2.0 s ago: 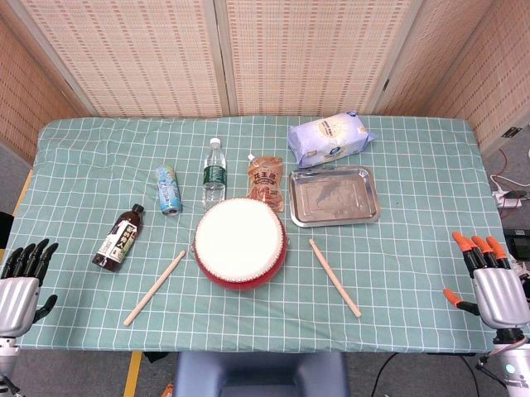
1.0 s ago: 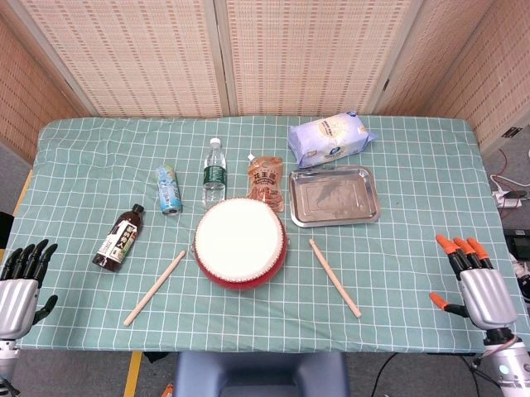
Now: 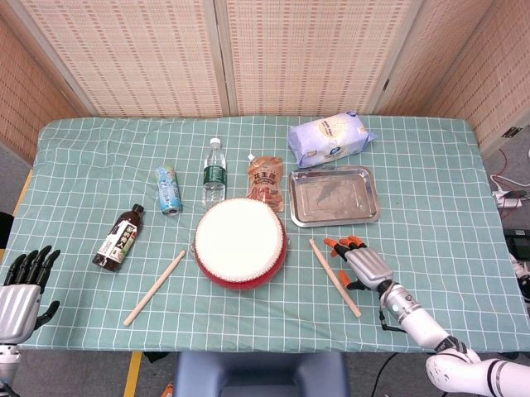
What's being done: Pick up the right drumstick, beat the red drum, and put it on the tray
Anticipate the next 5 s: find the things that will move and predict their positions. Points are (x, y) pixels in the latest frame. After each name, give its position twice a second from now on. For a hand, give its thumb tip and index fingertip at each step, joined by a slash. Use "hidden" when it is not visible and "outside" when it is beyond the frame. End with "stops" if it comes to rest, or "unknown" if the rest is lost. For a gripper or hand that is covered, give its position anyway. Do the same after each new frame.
wooden drumstick: (335, 278) (334, 278) (330, 279) (330, 278) (332, 276) (341, 264) (343, 257) (343, 259) (343, 260) (341, 254) (331, 252)
left hand: (57, 302)/(59, 251) (56, 303)/(58, 253) (56, 305)/(59, 254) (58, 306)/(61, 255) (58, 307)/(60, 256) (57, 308)/(59, 256) (55, 308)/(57, 257) (54, 310)/(55, 258) stops
right hand: (340, 271)/(325, 240) (331, 273)/(315, 243) (322, 283)/(304, 248) (336, 300)/(321, 252) (347, 293)/(333, 246) (360, 277)/(350, 230) (344, 267)/(338, 231) (326, 260)/(322, 243) (322, 258)/(319, 247) (319, 258)/(316, 250) (314, 257)/(311, 248)

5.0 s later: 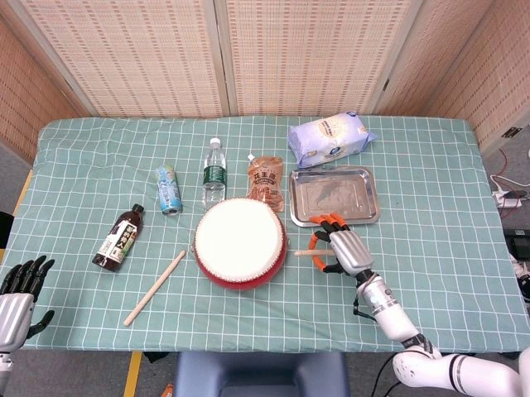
wooden drumstick: (331, 252) (317, 257) (325, 251) (328, 250) (333, 251) (337, 255) (333, 259) (329, 262) (325, 265) (317, 265) (316, 267)
right hand: (314, 257)/(311, 248) (315, 252)/(316, 241) (328, 244)/(326, 234) (332, 243)/(329, 234) (330, 253)/(326, 238) (322, 267)/(318, 249) (314, 281)/(316, 267) (308, 289)/(321, 280) (302, 292)/(328, 282) (299, 280)/(323, 282) (302, 274)/(325, 280)

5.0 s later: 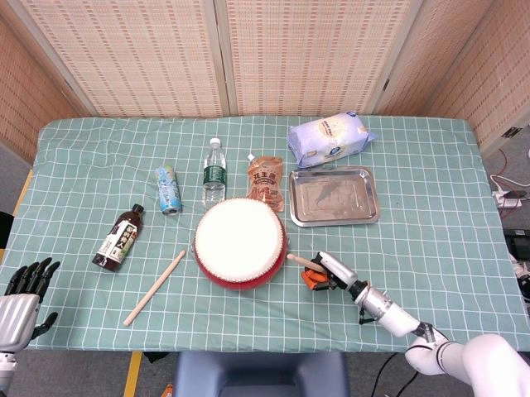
wooden drumstick: (316, 267) (313, 243) (300, 217) (295, 213) (289, 211) (294, 212) (291, 205) (297, 213) (291, 198) (296, 214) (291, 202)
right hand: (302, 274)/(325, 280) (314, 248)/(331, 252) (310, 219)/(322, 224) (298, 215)/(310, 219) (294, 212)/(307, 218) (298, 214)/(311, 219) (294, 208)/(310, 212) (301, 214)/(313, 218) (291, 203)/(311, 208) (301, 216)/(313, 220) (293, 206)/(312, 212)

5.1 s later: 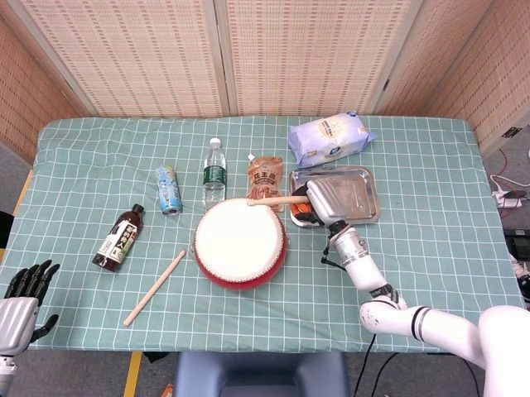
wooden drumstick: (291, 199) (294, 213) (292, 208) (293, 212) (296, 212) (295, 210) (306, 210) (328, 193) (332, 198) (329, 190) (328, 179)
left hand: (56, 316)/(59, 265) (56, 316)/(59, 265) (56, 317)/(58, 265) (56, 316)/(60, 265) (57, 316)/(60, 265) (57, 316)/(60, 265) (57, 316)/(60, 266) (57, 317)/(60, 266) (58, 315)/(62, 264) (66, 311)/(69, 261) (68, 308)/(71, 258)
right hand: (291, 204)/(311, 210) (298, 215)/(312, 219) (295, 211)/(310, 216) (295, 215)/(311, 219) (297, 215)/(312, 219) (296, 213)/(312, 218) (309, 213)/(322, 217) (331, 197)/(345, 202) (335, 204)/(341, 196) (337, 209)/(338, 171) (363, 226)/(369, 172)

